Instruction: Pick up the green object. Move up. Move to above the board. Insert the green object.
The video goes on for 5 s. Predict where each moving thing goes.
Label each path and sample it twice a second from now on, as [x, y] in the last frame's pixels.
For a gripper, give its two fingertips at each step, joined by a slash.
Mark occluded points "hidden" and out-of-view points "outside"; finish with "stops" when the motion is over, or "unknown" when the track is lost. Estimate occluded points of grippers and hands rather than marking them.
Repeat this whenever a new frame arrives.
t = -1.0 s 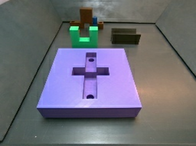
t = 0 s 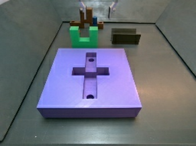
green U-shaped block: [84, 38] [84, 38] [84, 38] [84, 38] [85, 37] [86, 37] [86, 37] [85, 28] hidden hidden hidden
gripper: [109, 18]/[86, 18] [108, 27]/[85, 27] [106, 33]/[85, 32] [100, 36]/[91, 36] [99, 36]/[90, 36] [100, 35]/[91, 35] [100, 36]/[91, 35] [101, 17]/[90, 17] outside outside outside

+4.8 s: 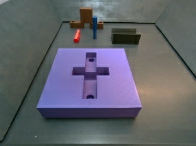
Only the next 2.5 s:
green U-shaped block: hidden [79, 0] [87, 24] [91, 49] [91, 57] [89, 59]
gripper: outside outside [114, 15]/[96, 15] [114, 43]/[98, 43] [113, 52]/[98, 52] [110, 54]/[95, 54]

